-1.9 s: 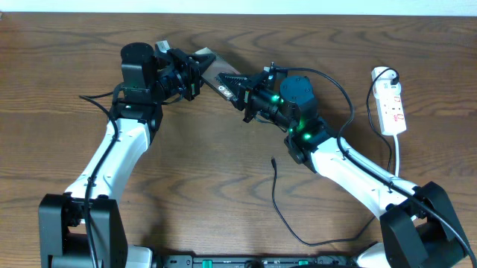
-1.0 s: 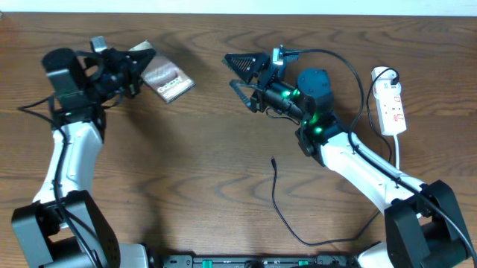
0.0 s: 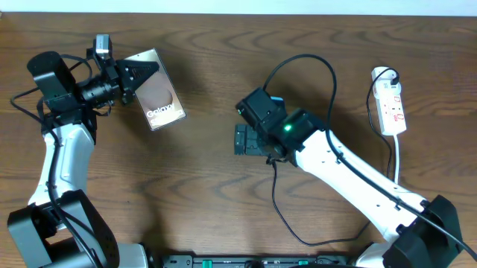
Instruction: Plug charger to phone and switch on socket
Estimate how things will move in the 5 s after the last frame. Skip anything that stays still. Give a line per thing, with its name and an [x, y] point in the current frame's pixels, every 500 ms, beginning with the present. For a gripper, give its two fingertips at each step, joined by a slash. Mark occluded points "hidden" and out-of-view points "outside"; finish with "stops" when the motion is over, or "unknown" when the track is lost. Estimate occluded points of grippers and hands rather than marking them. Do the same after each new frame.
Galaxy smartphone: [155, 89] [155, 89] [155, 89] [155, 89] [155, 89] [155, 89] [155, 89] [155, 89] [155, 87] [151, 79] [152, 74]
black charging cable: [370, 221] [370, 221] [370, 221] [370, 221] [370, 221] [370, 220] [362, 214] [348, 205] [341, 196] [332, 188] [322, 184]
robot's left gripper: [157, 67]/[157, 66] [157, 67]/[157, 66] [157, 67]/[157, 66] [157, 67]/[157, 66] [157, 67]/[157, 66] [157, 67]/[157, 66] [157, 67]/[157, 66] [157, 67]/[157, 66] [157, 67]/[157, 66] [150, 58]/[150, 57] [155, 49]/[155, 49]
robot's right gripper: [242, 142]/[279, 146] [245, 158]/[279, 161] [246, 171]/[280, 173] [254, 172]/[273, 173] [257, 175]/[270, 176] [261, 176]/[265, 176] [257, 173]/[257, 173] [215, 164]/[215, 164] [212, 161]/[212, 161] [200, 138]/[200, 138] [192, 135]/[192, 135]

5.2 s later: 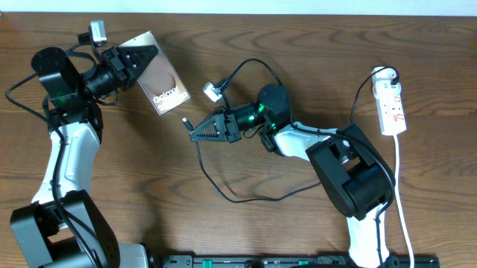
Galaxy smartphone: [155, 73] [163, 76] [163, 76] [163, 76] [165, 76] [167, 77] [167, 77] [167, 76] [165, 75] [166, 73] [171, 68]
robot's left gripper: [155, 50]/[155, 49] [166, 53]/[166, 52] [166, 53]/[166, 52] [165, 52]/[165, 52] [166, 53]/[166, 53] [171, 54]/[171, 54] [171, 54]/[171, 54] [171, 54]/[171, 53] [170, 53]/[170, 52] [169, 51]/[170, 50] [176, 45]/[176, 45]
robot's right gripper: [192, 137]/[192, 137] [192, 134]/[192, 134] [192, 134]/[192, 134] [189, 135]/[189, 135] [192, 132]/[192, 132] [193, 133]/[193, 133] [193, 133]/[193, 133] [193, 132]/[193, 132] [192, 130]/[192, 130] [188, 128]/[188, 128] [187, 126]/[187, 126]

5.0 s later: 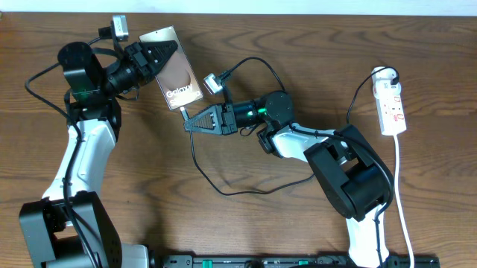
Galaxy smartphone: [171, 68] [162, 69] [159, 63] [159, 63] [160, 63] [164, 63] stops
robot's left gripper: [176, 45]/[176, 45] [165, 45]/[165, 45] [160, 41]/[161, 40] [159, 40]/[159, 39] [161, 41]/[161, 40] [167, 41]/[168, 41] [160, 40]/[161, 40] [163, 41]/[163, 40] [166, 41]/[166, 41] stops
robot's right gripper: [187, 126]/[187, 126] [188, 116]/[188, 116] [189, 115]/[189, 115] [187, 117]/[187, 117] [187, 117]/[187, 117] [188, 118]/[188, 118] stops

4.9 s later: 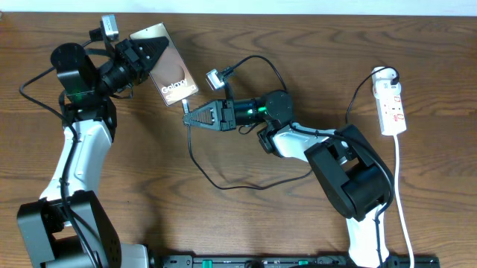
Galaxy smartphone: [165, 64] [166, 67] [167, 69] [168, 70] [168, 72] [166, 74] [152, 75] [143, 77] [141, 79] [149, 91] [168, 115]
black charging cable: [309, 173] [309, 173] [308, 173] [308, 173] [308, 173] [307, 172] [301, 171] [296, 170] [295, 170] [297, 175] [303, 188]
robot's left gripper: [167, 41]/[167, 41] [170, 44]/[170, 44] [173, 47]/[173, 47] [173, 48]/[174, 47] [175, 49]/[175, 49] [177, 52]/[177, 52] [169, 51]/[169, 50] [146, 56]/[146, 55] [146, 56]/[146, 55] [151, 69]/[151, 69] [176, 96]/[177, 96]
robot's right gripper: [186, 121]/[186, 121] [186, 123]/[186, 123] [187, 127]/[187, 127] [187, 127]/[187, 127] [187, 127]/[187, 127] [190, 118]/[189, 119] [195, 113]/[192, 114] [214, 101]/[216, 107] [240, 72]/[248, 85] [259, 73]/[283, 85] [277, 68]/[308, 77]

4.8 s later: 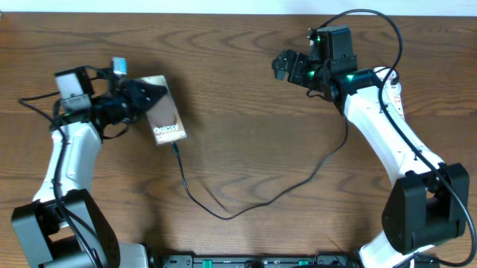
Galaxy smartphone: [162, 109] [178, 122] [184, 129] [185, 131] [185, 132] [185, 132] [185, 134] [185, 135] [186, 136] stops
black charging cable: [300, 184] [307, 194] [309, 198] [310, 199] [310, 200] [310, 200] [310, 200] [311, 201] stops
robot's left gripper: [165, 90]/[165, 90] [187, 109]/[188, 108] [188, 117]/[189, 116] [185, 118]/[186, 117] [188, 119]/[189, 118] [188, 119]/[189, 118] [186, 121]/[193, 117] [184, 123]/[194, 116] [179, 126]/[190, 119] [172, 131]/[185, 124] [169, 134]/[183, 126]

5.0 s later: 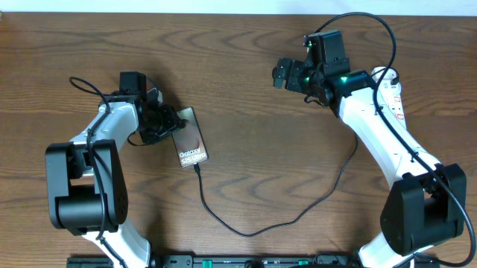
robot's left gripper: [169, 134]/[183, 126] [173, 132]/[194, 120] [160, 125]/[186, 113] [149, 104]/[181, 103] [150, 105]/[182, 105] [153, 104]/[184, 102] stops
robot's right gripper: [274, 72]/[306, 80] [274, 72]/[306, 81] [275, 72]/[307, 80] [275, 74]/[306, 83] [398, 55]/[430, 76] [420, 83]/[449, 100] [389, 92]/[414, 102] [375, 88]/[401, 93] [370, 88]/[395, 95] stops

